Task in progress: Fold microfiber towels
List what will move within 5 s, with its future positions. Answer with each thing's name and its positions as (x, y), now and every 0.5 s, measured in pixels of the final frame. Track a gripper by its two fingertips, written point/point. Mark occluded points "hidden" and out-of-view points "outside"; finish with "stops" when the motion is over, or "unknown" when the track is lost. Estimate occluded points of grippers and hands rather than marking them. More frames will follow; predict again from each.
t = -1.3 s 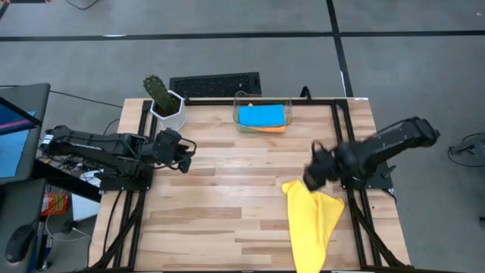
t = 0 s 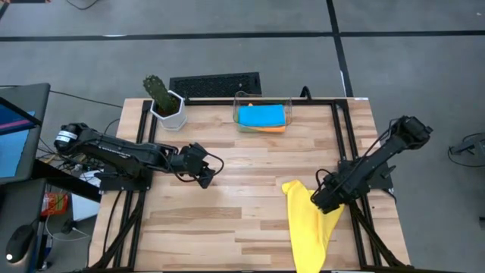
yellow microfiber towel: (311, 221) (299, 222) (287, 222) (277, 220) (280, 207) (282, 194) (279, 186) (271, 180) (268, 176) stops
robot's left gripper: (209, 165)/(215, 171) (211, 165)/(217, 171) (211, 164)/(217, 171) (211, 165)/(216, 171) (211, 164)/(216, 171) (215, 165)/(220, 172) (221, 161)/(225, 168) (225, 167)/(228, 176) (236, 180)/(238, 190) (236, 173)/(239, 182) (239, 171)/(241, 179)
robot's right gripper: (339, 205)/(350, 200) (327, 222)/(338, 218) (292, 210)/(303, 206) (301, 202)/(311, 199) (305, 202)/(308, 201) (298, 180)/(298, 180) (264, 176)/(264, 175) (263, 207)/(263, 207) (267, 182)/(268, 182) stops

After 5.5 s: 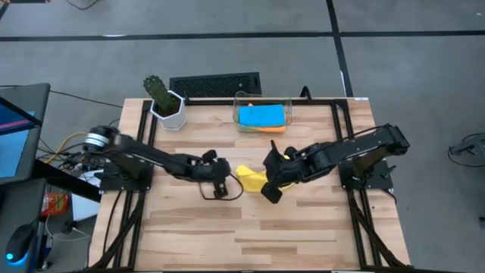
yellow microfiber towel: (268, 174) (270, 174) (270, 174) (270, 174) (270, 174) (269, 175) (268, 175) (258, 162) (242, 141) (232, 136) (236, 160)
robot's left gripper: (229, 176)/(229, 176) (225, 160)/(226, 165) (233, 162)/(237, 173) (240, 151)/(245, 161) (248, 159)/(249, 164) (247, 163)/(247, 163) (239, 167)/(239, 167) (220, 153)/(220, 153) (193, 102)/(193, 102) (189, 131)/(189, 131) (192, 183)/(192, 183)
robot's right gripper: (269, 177)/(269, 176) (270, 158)/(270, 158) (267, 160)/(268, 159) (267, 160)/(267, 160) (266, 161)/(266, 160) (266, 163)/(266, 163) (262, 163)/(262, 163) (261, 151)/(261, 150) (266, 102)/(267, 102) (264, 138)/(264, 138) (258, 202)/(258, 201)

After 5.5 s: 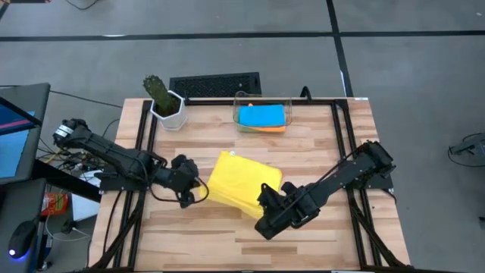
robot's left gripper: (200, 185)/(200, 185) (212, 170)/(212, 170) (216, 160)/(216, 160) (218, 158)/(218, 158) (218, 161)/(218, 161) (223, 157)/(223, 157) (220, 149)/(223, 158) (235, 152)/(236, 160) (230, 160)/(231, 163) (226, 154)/(226, 156) (218, 149)/(219, 150)
robot's right gripper: (268, 212)/(268, 212) (275, 196)/(276, 195) (279, 183)/(279, 183) (278, 182)/(279, 181) (277, 180)/(278, 179) (276, 178)/(278, 176) (277, 177)/(281, 172) (262, 167)/(269, 162) (270, 173)/(273, 172) (273, 174)/(275, 173) (274, 174)/(276, 173)

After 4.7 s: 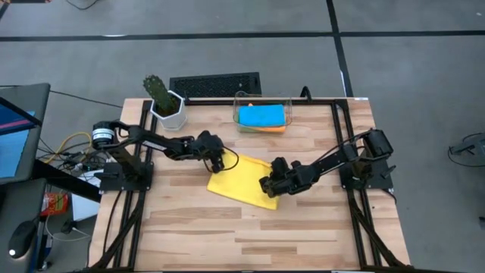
robot's left gripper: (224, 151)/(225, 152) (220, 143)/(220, 144) (220, 171)/(220, 171) (217, 186)/(217, 186) (215, 189)/(215, 189) (215, 191)/(215, 191) (215, 191)/(215, 191) (222, 190)/(222, 190) (224, 183)/(224, 183) (232, 194)/(232, 194) (236, 203)/(236, 203)
robot's right gripper: (273, 174)/(276, 173) (273, 173)/(275, 171) (266, 184)/(268, 182) (266, 204)/(268, 202) (266, 203)/(268, 202) (274, 210)/(275, 206) (280, 219)/(282, 216) (265, 206)/(267, 203) (266, 213)/(268, 210) (254, 204)/(255, 202) (254, 205)/(254, 205)

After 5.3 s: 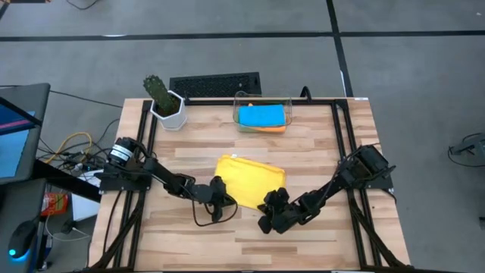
yellow microfiber towel: (249, 184) (247, 186) (246, 186) (246, 186) (248, 187) (245, 188) (243, 192) (242, 195) (241, 200) (244, 207) (248, 209)
robot's left gripper: (233, 204)/(233, 204) (232, 207)/(232, 207) (236, 201)/(236, 201) (237, 196)/(237, 196) (235, 196)/(235, 196) (234, 198)/(234, 198) (233, 205)/(233, 205) (242, 216)/(242, 216) (240, 221)/(240, 221) (236, 219)/(236, 219) (239, 212)/(239, 212)
robot's right gripper: (258, 208)/(259, 208) (261, 213)/(262, 211) (274, 218)/(274, 211) (272, 217)/(274, 211) (273, 215)/(273, 215) (257, 209)/(257, 209) (251, 209)/(251, 208) (251, 213)/(251, 212) (255, 222)/(255, 221) (260, 235)/(260, 233) (258, 242)/(258, 241)

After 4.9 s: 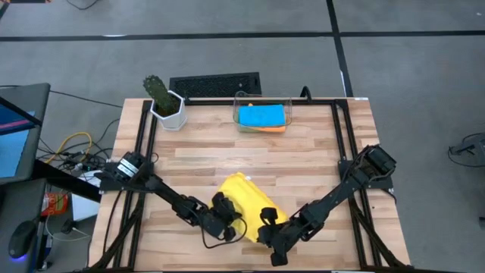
yellow microfiber towel: (249, 208) (245, 215) (243, 214) (243, 212) (247, 204) (245, 204) (243, 205) (241, 204) (236, 206) (233, 207) (230, 207)
robot's left gripper: (238, 214)/(238, 214) (233, 222)/(233, 222) (231, 223)/(231, 223) (229, 223)/(229, 223) (235, 209)/(235, 209) (232, 213)/(232, 213) (229, 221)/(229, 221) (228, 223)/(228, 223) (217, 222)/(217, 222) (212, 217)/(212, 217) (208, 215)/(208, 215)
robot's right gripper: (258, 242)/(258, 241) (257, 243)/(257, 241) (254, 247)/(254, 245) (250, 241)/(250, 239) (249, 237)/(249, 236) (246, 237)/(245, 235) (235, 234)/(235, 232) (229, 223)/(229, 221) (227, 218)/(226, 216) (221, 218)/(220, 217) (210, 223)/(210, 222)

